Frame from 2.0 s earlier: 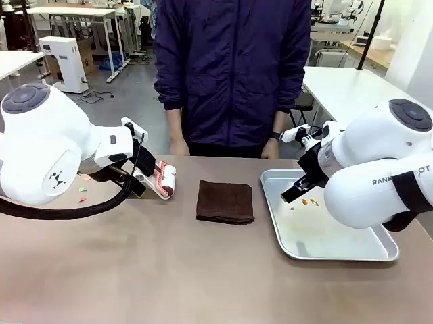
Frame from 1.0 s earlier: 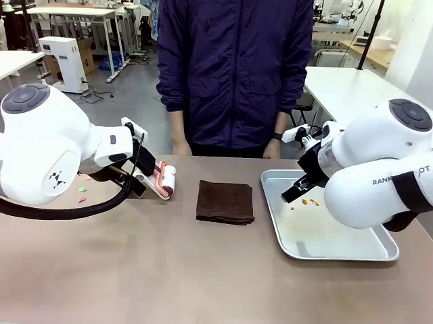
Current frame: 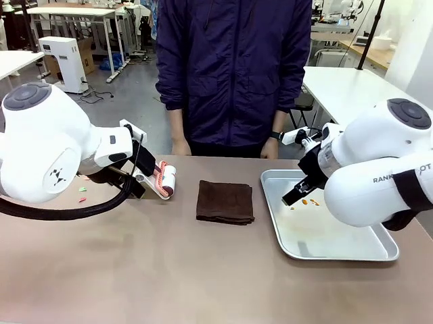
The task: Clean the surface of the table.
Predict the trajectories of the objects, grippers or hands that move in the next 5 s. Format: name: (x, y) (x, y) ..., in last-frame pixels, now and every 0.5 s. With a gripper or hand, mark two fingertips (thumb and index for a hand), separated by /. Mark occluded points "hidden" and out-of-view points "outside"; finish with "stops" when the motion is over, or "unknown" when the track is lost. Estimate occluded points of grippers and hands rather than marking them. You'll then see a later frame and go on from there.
robot's left gripper: (140, 199)/(116, 185) (143, 197)/(114, 201) (56, 130)/(37, 153) outside outside outside (12, 143)/outside (82, 121)/(66, 145) (103, 127)/(84, 149) (118, 132)/(100, 153) (119, 133)/(101, 155)
robot's right gripper: (306, 187)/(284, 202) (337, 205)/(312, 206) (405, 184)/(392, 158) outside outside outside outside/(426, 151) (346, 158)/(325, 143) (274, 175)/(248, 160) (263, 197)/(235, 186) (261, 197)/(233, 186)

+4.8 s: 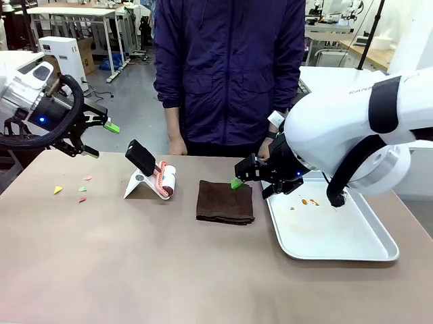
lint roller with black handle: (153, 169) (153, 169) (153, 169) (153, 169) (153, 169) (153, 169) (154, 169) (155, 168) (156, 163) (146, 145) (117, 131)
brown cloth: (225, 202) (225, 202) (225, 202) (225, 202) (225, 202) (225, 202) (225, 202) (224, 202) (220, 202) (219, 187) (234, 171)
robot's left gripper: (119, 133)/(100, 155) (128, 134)/(109, 155) (145, 141)/(125, 161) (148, 144)/(128, 163) (149, 143)/(129, 162) (146, 154)/(139, 161) (143, 157)/(142, 158) (145, 155)/(140, 159) (145, 153)/(140, 158) (141, 127)/(138, 133) (97, 119)/(98, 127)
robot's right gripper: (262, 197)/(233, 186) (257, 200)/(229, 191) (250, 205)/(221, 198) (254, 204)/(225, 200) (253, 203)/(225, 198) (247, 205)/(230, 202) (239, 204)/(236, 203) (237, 202)/(234, 202) (236, 203)/(233, 202) (217, 180)/(214, 178) (238, 156)/(238, 153)

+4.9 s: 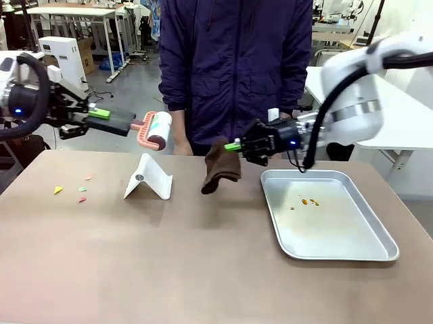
lint roller with black handle: (132, 126) (59, 152) (6, 163) (4, 173) (2, 182) (1, 186) stops
brown cloth: (221, 165) (284, 193) (354, 198) (372, 204) (390, 210) (397, 213) (397, 213) (397, 213) (397, 213) (395, 211) (380, 206)
hand on the right: (265, 160)/(270, 168) (266, 160)/(271, 168) (265, 160)/(270, 168) (265, 160)/(270, 168) (265, 160)/(269, 168) (263, 156)/(266, 163) (260, 149)/(260, 155) (262, 143)/(264, 151) (279, 139)/(299, 157) stops
robot's left gripper: (108, 117)/(108, 125) (38, 144)/(40, 152) outside outside outside stops
robot's right gripper: (228, 153)/(227, 150) (285, 177)/(285, 173) (355, 185)/(355, 182) (403, 202)/(404, 199) (406, 201)/(407, 197) (405, 201)/(406, 198) (405, 202)/(406, 198) (405, 202)/(406, 198) (405, 202)/(406, 198) (405, 202)/(406, 198) (386, 192)/(386, 189)

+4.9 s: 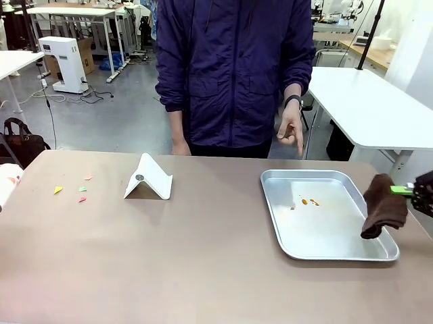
brown cloth: (384, 206) (362, 204) (341, 203) (320, 203) (304, 207) (299, 211) (312, 208) (328, 202) (332, 196) (344, 189) (372, 190)
hand on the left: (189, 158)/(185, 167) (189, 158)/(185, 167) (189, 158)/(185, 167) (189, 158)/(185, 167) (184, 159)/(179, 168) (173, 162)/(168, 170) (166, 166)/(161, 175) (163, 167)/(159, 175) (165, 161)/(161, 169) (173, 159)/(169, 168) (183, 159)/(179, 167)
hand on the right: (279, 137)/(300, 156) (277, 136)/(299, 155) (276, 135)/(297, 153) (274, 135)/(293, 152) (266, 145)/(276, 157) (258, 157)/(262, 165) (256, 158)/(260, 166) (252, 158)/(257, 165) (248, 156)/(253, 161) (251, 157)/(256, 164) (261, 159)/(266, 167)
robot's right gripper: (393, 196)/(393, 192) (355, 187)/(353, 185) (341, 184)/(339, 183) (307, 200)/(305, 199) (292, 205)/(290, 203) (288, 214)/(286, 213) (304, 206)/(302, 205) (320, 202)/(318, 201) (329, 189)/(328, 186) (348, 172)/(349, 168) (377, 175)/(378, 171)

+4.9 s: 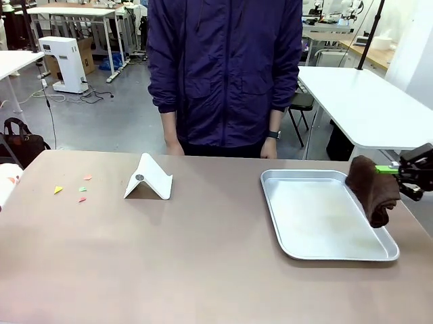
lint roller with black handle: (1, 186) (1, 186) (1, 186) (1, 186) (1, 186) (1, 186) (6, 180) (18, 186) (26, 191) (39, 190) (59, 185)
robot's left gripper: outside outside outside outside outside outside outside outside outside (11, 189)/(9, 196) (39, 185)/(37, 191)

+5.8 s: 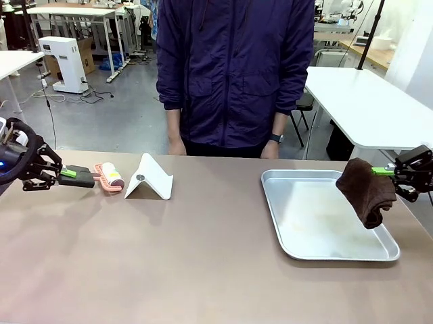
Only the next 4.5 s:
lint roller with black handle: (91, 178) (62, 187) (33, 196) (3, 205) (2, 208) (1, 211) (1, 212) (17, 190) (69, 157) (140, 151)
brown cloth: (367, 192) (367, 192) (367, 192) (367, 192) (367, 192) (367, 192) (365, 191) (333, 176) (268, 166) (220, 192)
yellow paper scrap: (114, 174) hidden hidden hidden hidden hidden hidden hidden (90, 167) (159, 163)
robot's left gripper: (75, 177)/(72, 183) (65, 173)/(63, 179) (6, 163)/(7, 171) outside outside outside outside outside (49, 133)/(47, 142) (124, 135)/(118, 141)
robot's right gripper: (371, 176)/(372, 172) (371, 176)/(372, 172) (371, 176)/(372, 172) (371, 176)/(372, 172) (371, 176)/(372, 172) (371, 176)/(372, 172) (371, 176)/(372, 172) (349, 167)/(349, 163) (258, 140)/(257, 136) (219, 177)/(217, 175)

